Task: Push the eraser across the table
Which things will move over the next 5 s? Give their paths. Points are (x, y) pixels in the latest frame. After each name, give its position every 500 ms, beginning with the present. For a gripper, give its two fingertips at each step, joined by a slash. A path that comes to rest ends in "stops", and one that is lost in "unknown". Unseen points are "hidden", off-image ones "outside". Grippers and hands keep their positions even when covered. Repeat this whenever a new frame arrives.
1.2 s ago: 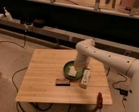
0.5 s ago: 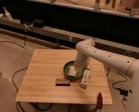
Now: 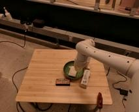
robot's right gripper: (78, 72)/(77, 71) (78, 72)/(77, 71) (78, 72)/(77, 71) (78, 72)/(76, 71) (76, 80)/(75, 79) (77, 81)/(75, 80) (78, 85)/(76, 84) (78, 87)/(76, 87) (75, 86)/(74, 86) (73, 84)/(72, 83) (70, 82)/(69, 82)

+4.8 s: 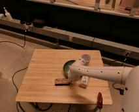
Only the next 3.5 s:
orange and black eraser: (62, 82) (59, 82) (55, 82) (51, 82) (46, 83) (43, 83) (40, 83) (37, 84)
robot's right gripper: (72, 83)/(70, 82) (68, 82)/(67, 82) (65, 81)/(63, 81) (60, 81)/(58, 81) (56, 82)/(55, 82) (53, 82)/(52, 82) (50, 82)/(48, 82) (47, 83)/(45, 83)

